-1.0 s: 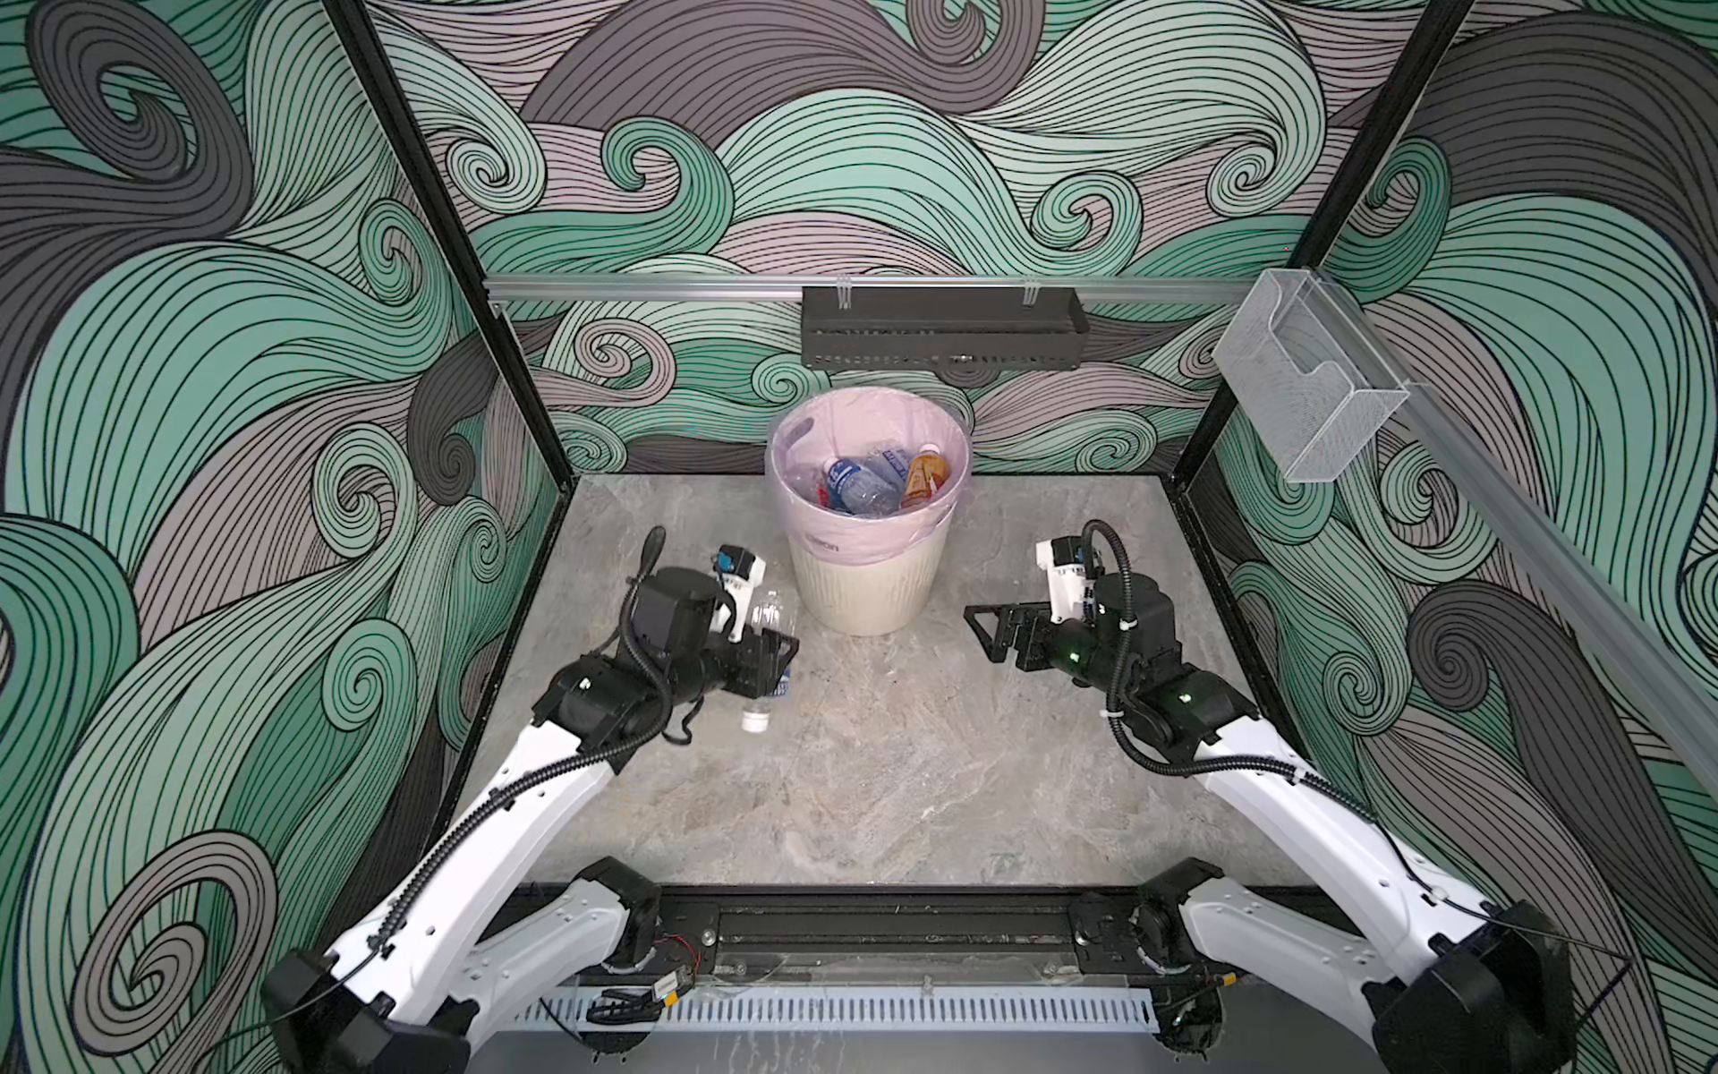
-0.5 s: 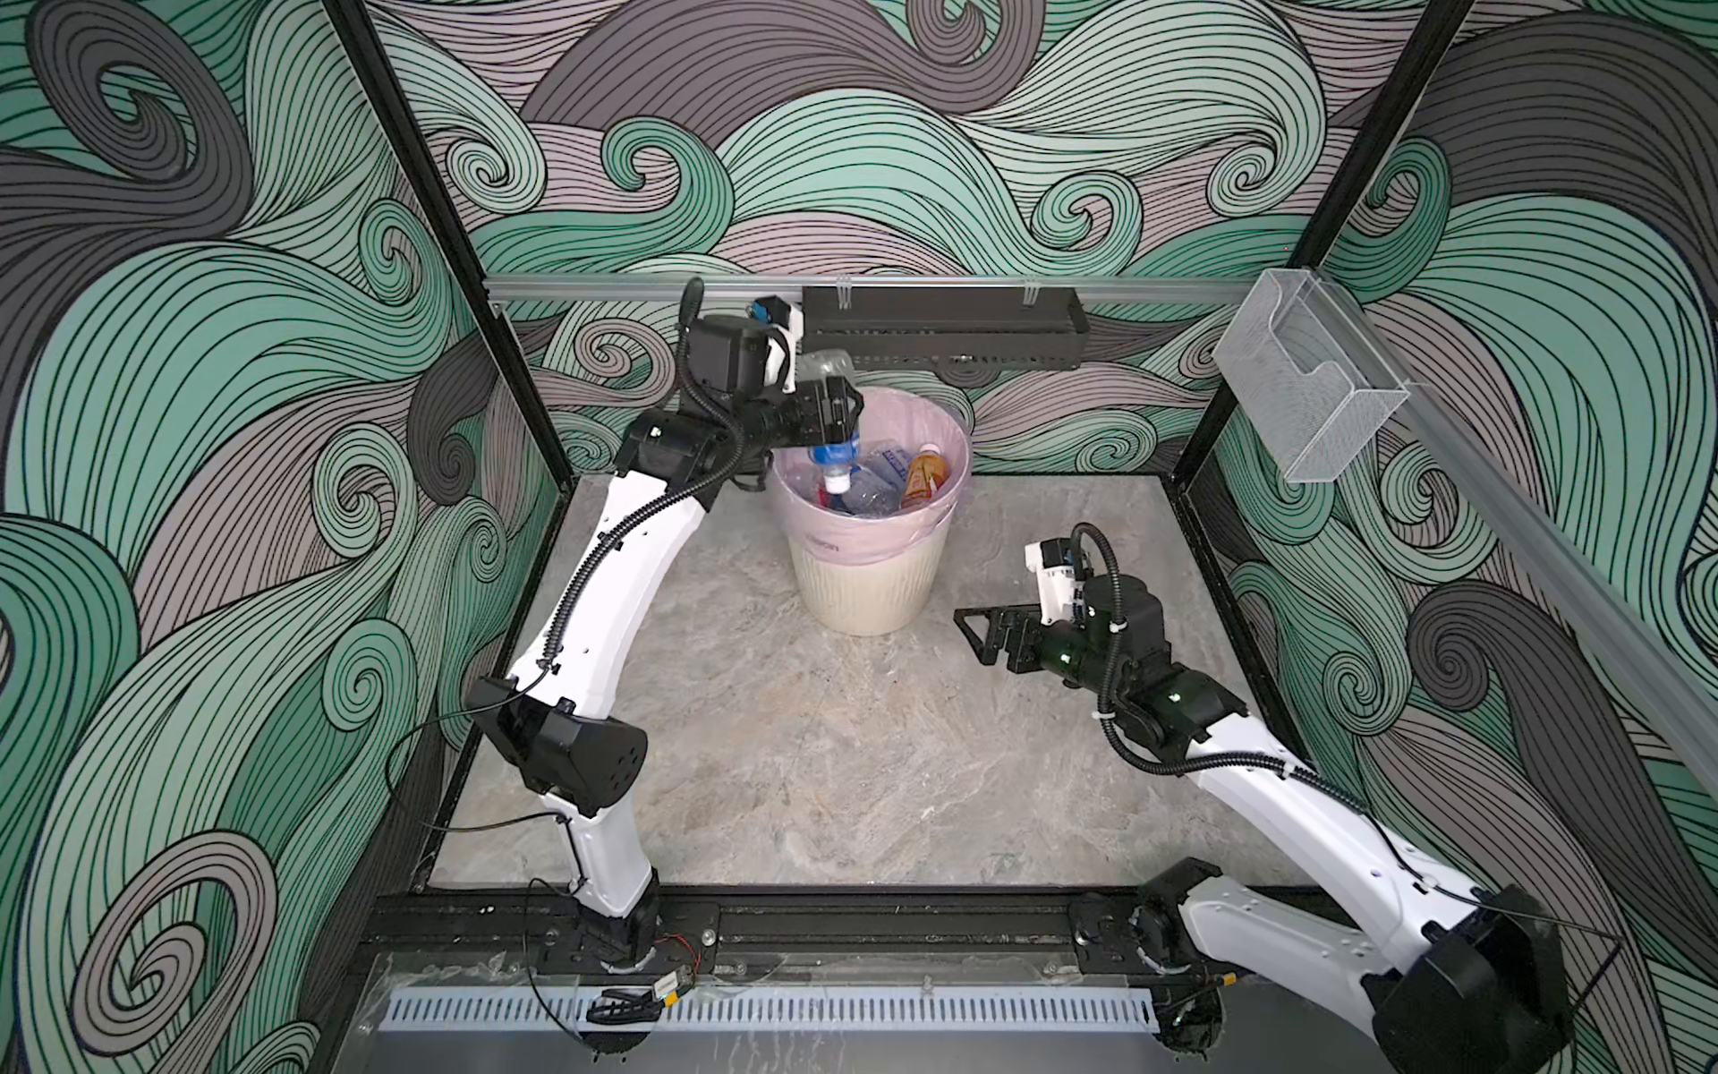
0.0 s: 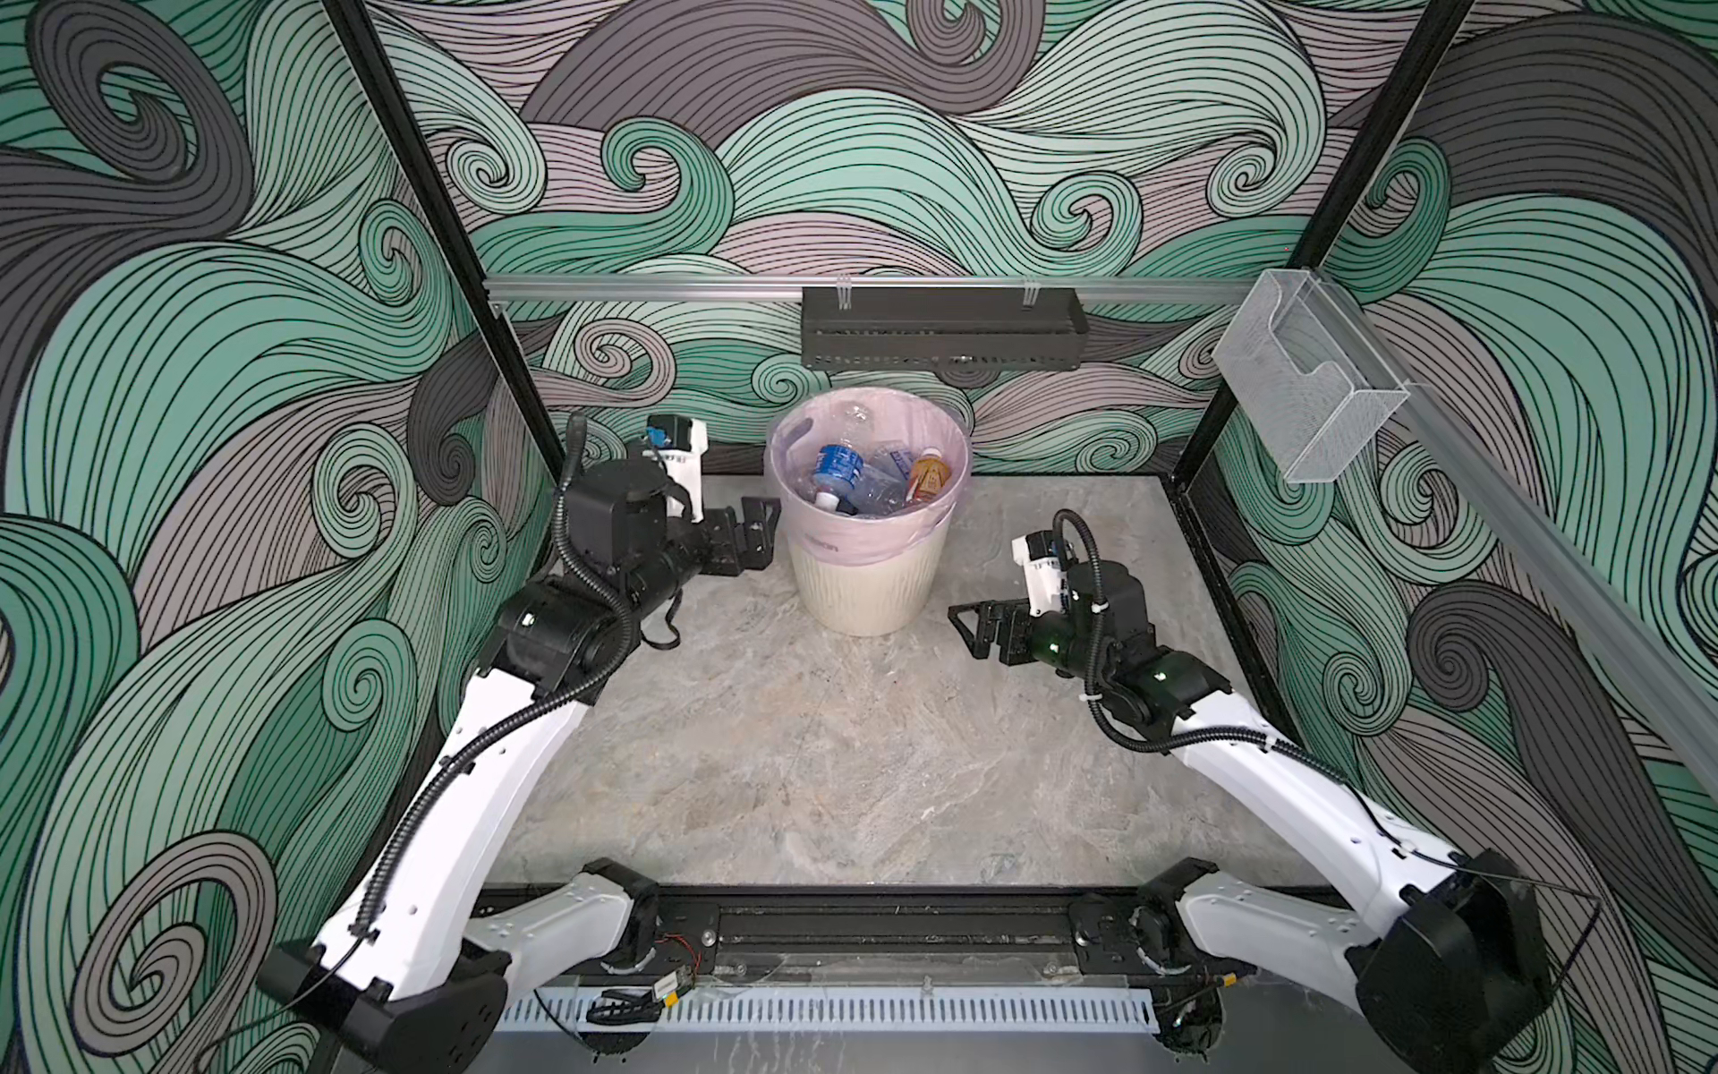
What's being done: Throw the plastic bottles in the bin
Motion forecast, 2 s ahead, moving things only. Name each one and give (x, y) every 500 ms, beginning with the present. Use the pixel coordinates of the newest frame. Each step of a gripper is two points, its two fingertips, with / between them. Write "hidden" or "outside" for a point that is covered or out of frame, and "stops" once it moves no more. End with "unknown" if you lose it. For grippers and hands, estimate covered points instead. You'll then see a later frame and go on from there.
robot's left gripper: (705, 502)/(778, 503) (622, 630)/(693, 618) stops
robot's right gripper: (951, 612)/(1004, 607) (1025, 572)/(1089, 577) (1091, 612)/(1160, 624) (1079, 618)/(1145, 626) (1077, 612)/(1143, 620)

